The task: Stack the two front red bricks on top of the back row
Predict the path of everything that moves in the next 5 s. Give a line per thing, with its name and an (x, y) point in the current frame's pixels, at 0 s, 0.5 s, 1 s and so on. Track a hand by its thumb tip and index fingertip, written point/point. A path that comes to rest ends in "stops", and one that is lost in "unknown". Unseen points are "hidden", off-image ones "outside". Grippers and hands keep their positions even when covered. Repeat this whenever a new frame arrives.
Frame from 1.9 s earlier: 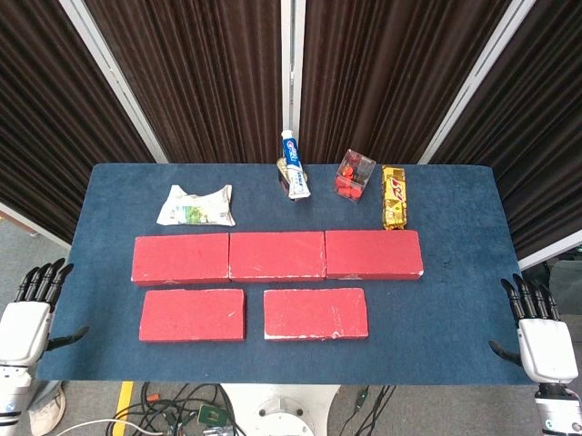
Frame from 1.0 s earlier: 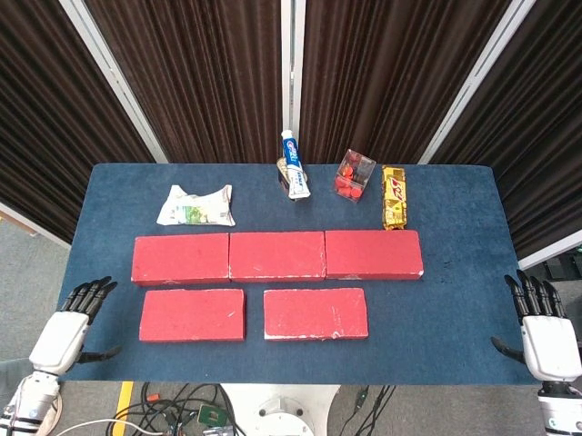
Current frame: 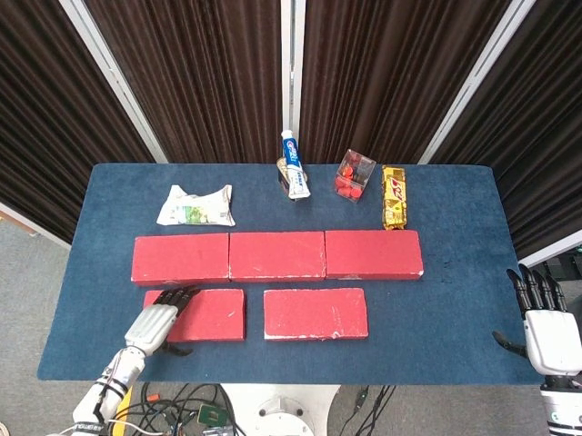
red brick: (192, 315) (192, 315) (192, 315) (192, 315) (192, 317) (192, 320) (191, 322) (189, 283) (202, 255) (211, 248) (211, 250)
left robot hand: (193, 351)/(200, 290) (186, 345)/(195, 284) (189, 346)/(197, 285) (188, 347)/(200, 286) (187, 348)/(201, 287) (185, 349)/(200, 289) (184, 353)/(197, 292) (181, 314)/(191, 252) (196, 281)/(205, 224) (207, 272)/(215, 218) (208, 273)/(216, 220)
right robot hand: (493, 332)/(507, 270) (495, 333)/(509, 271) (495, 333)/(510, 271) (496, 333)/(512, 271) (497, 334)/(513, 271) (497, 334)/(513, 272) (497, 334)/(514, 272) (500, 333)/(518, 271) stops

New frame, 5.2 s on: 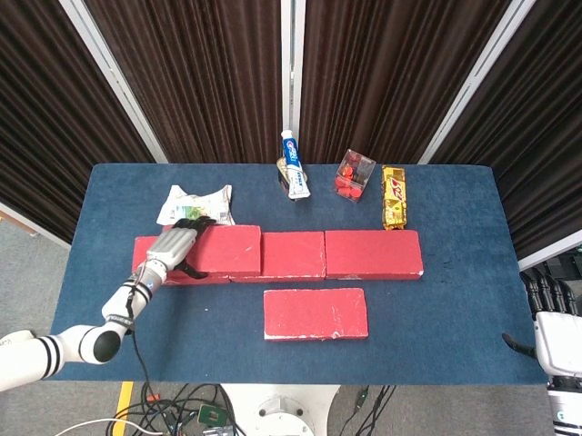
left robot hand: (207, 274)/(216, 222) (209, 278)/(218, 224) (210, 277)/(218, 223) (211, 277)/(219, 223) (211, 277)/(220, 223) (212, 276)/(220, 224) (211, 280)/(220, 225) (196, 276)/(204, 217) (150, 294)/(149, 230) (105, 332)/(95, 267) (93, 340)/(80, 275)
right robot hand: (502, 334)/(520, 272) (502, 335)/(520, 273) (502, 335)/(521, 273) (502, 335)/(520, 273) (503, 335)/(521, 273) (504, 335)/(522, 273) (505, 335)/(523, 274) (496, 335)/(510, 273) (458, 335)/(455, 274) (394, 343)/(371, 286) (353, 346)/(326, 292)

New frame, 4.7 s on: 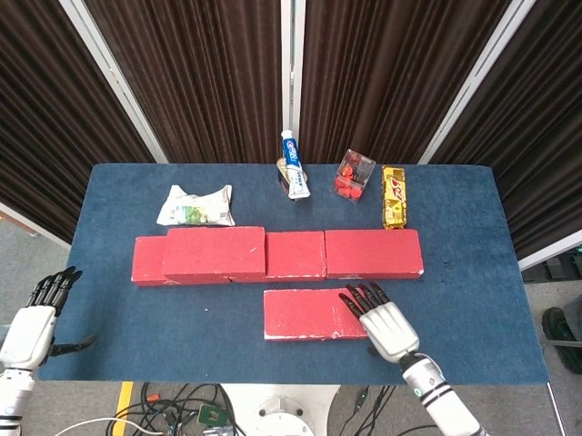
red brick with white scuffs: (316, 314) (316, 314) (316, 314) (316, 314) (316, 314) (318, 314) (326, 294) (333, 258) (326, 245) (319, 249) (320, 249)
left robot hand: (96, 337)/(82, 272) (92, 343)/(79, 278) (89, 346)/(78, 282) (89, 347)/(78, 284) (90, 349)/(79, 285) (91, 351)/(82, 286) (91, 351)/(83, 286) (92, 348)/(84, 283) (93, 343)/(83, 278) stops
right robot hand: (368, 349)/(339, 294) (343, 344)/(317, 290) (327, 342)/(306, 288) (322, 342)/(302, 288) (322, 342)/(302, 286) (324, 342)/(307, 285) (330, 323)/(315, 262) (338, 286)/(319, 225) (332, 272)/(311, 216) (325, 276)/(304, 221) (326, 276)/(306, 220)

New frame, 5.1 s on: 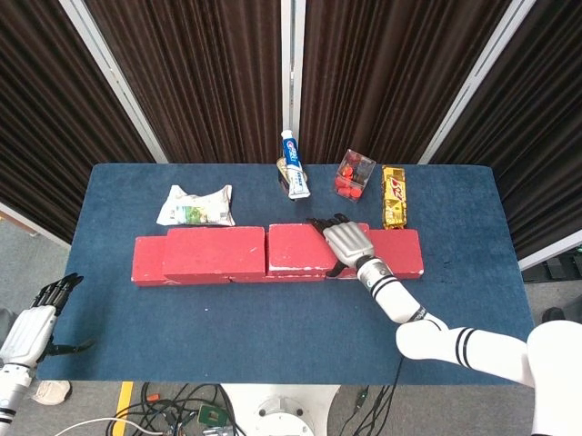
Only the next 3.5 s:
right robot hand: (326, 275)/(306, 220) (324, 275)/(305, 220) (323, 276)/(303, 221) (322, 276)/(302, 222) (321, 276)/(302, 222) (321, 277)/(301, 223) (325, 277)/(306, 221) (397, 291)/(389, 229)

